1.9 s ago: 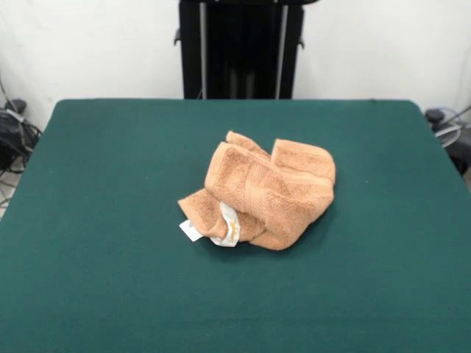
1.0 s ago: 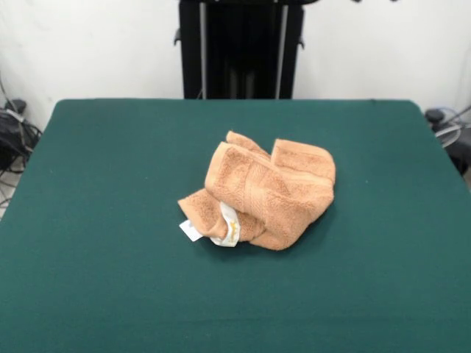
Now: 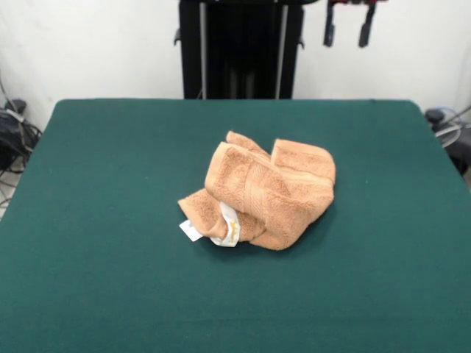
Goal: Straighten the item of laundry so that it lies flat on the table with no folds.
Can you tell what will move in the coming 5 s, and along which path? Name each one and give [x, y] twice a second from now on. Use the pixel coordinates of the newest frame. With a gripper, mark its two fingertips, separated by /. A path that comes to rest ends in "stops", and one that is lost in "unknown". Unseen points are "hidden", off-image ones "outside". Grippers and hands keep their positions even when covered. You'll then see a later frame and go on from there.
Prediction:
gripper: [362, 45]/[337, 45] [342, 67]/[318, 67] [336, 77]/[313, 77] [332, 78]/[309, 78] [317, 86]/[295, 86] [305, 101]/[282, 101] [293, 118]/[271, 117] [285, 132]/[262, 132] [273, 141]/[250, 140] [265, 145]/[242, 144] [255, 150]/[231, 149]

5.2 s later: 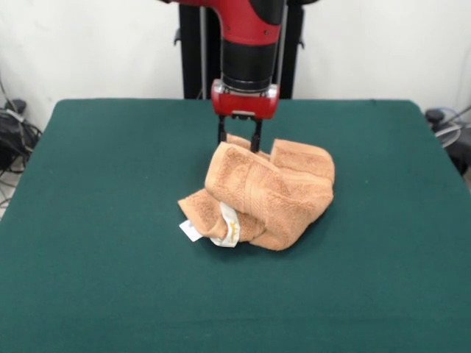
gripper: [254, 151]/[230, 150] [252, 154]/[228, 153] [253, 155]/[228, 154] [250, 155]/[225, 153] [256, 153]/[231, 151] [260, 153]/[234, 152] [261, 156]/[235, 155] [262, 159]/[235, 158] [262, 159]/[235, 157] [262, 151]/[236, 149] [263, 145]/[236, 143]

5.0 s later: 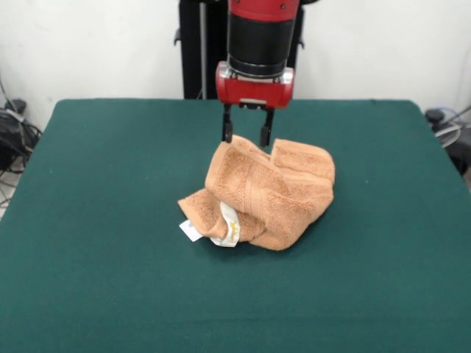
gripper: [263, 145]/[236, 143] [263, 147]/[235, 144] [279, 149]/[250, 147] [288, 152]/[259, 149] [286, 158]/[257, 155] [297, 161]/[267, 157] [287, 165]/[256, 160] [266, 166]/[237, 161] [267, 168]/[239, 162] [276, 168]/[248, 163] [288, 166]/[260, 161]

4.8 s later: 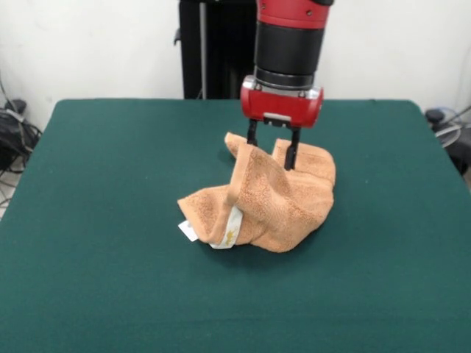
gripper: [288, 168]/[259, 163] [278, 160]/[250, 155] [272, 154]/[244, 149] [272, 156]/[243, 150] [271, 161]/[241, 156] [270, 165]/[239, 159] [274, 168]/[242, 162] [277, 171]/[246, 166] [262, 169]/[262, 169] stops

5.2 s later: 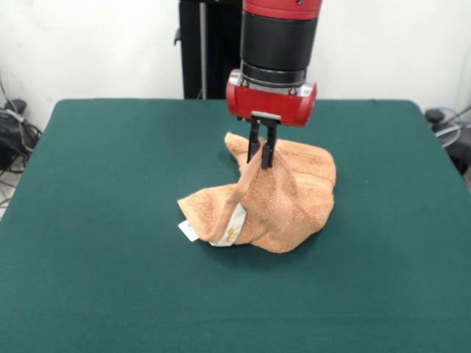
peach towel: [268, 194] [268, 194] [268, 194] [269, 190] [271, 182] [273, 170] [270, 155] [267, 145] [266, 137] [266, 125] [265, 113]
gripper: [263, 166]/[263, 166] [263, 167]/[263, 167] [263, 166]/[263, 166] [268, 160]/[268, 160] [277, 143]/[277, 143] [291, 121]/[291, 121] [287, 96]/[287, 96] [289, 83]/[289, 83] [292, 67]/[292, 67] [300, 37]/[300, 37] [303, 13]/[303, 13]

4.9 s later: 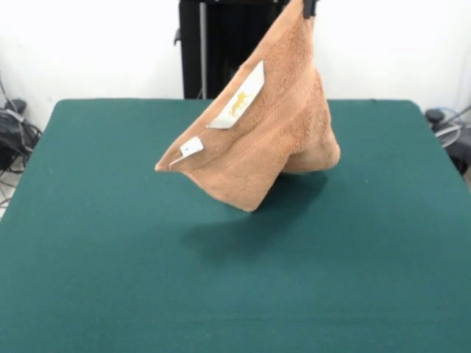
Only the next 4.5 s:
peach towel: [265, 116] [274, 89] [290, 47] [286, 17] [276, 13] [275, 21] [275, 37] [290, 55] [287, 60] [309, 71]
gripper: [303, 15]/[303, 15] outside outside outside outside outside outside outside outside outside

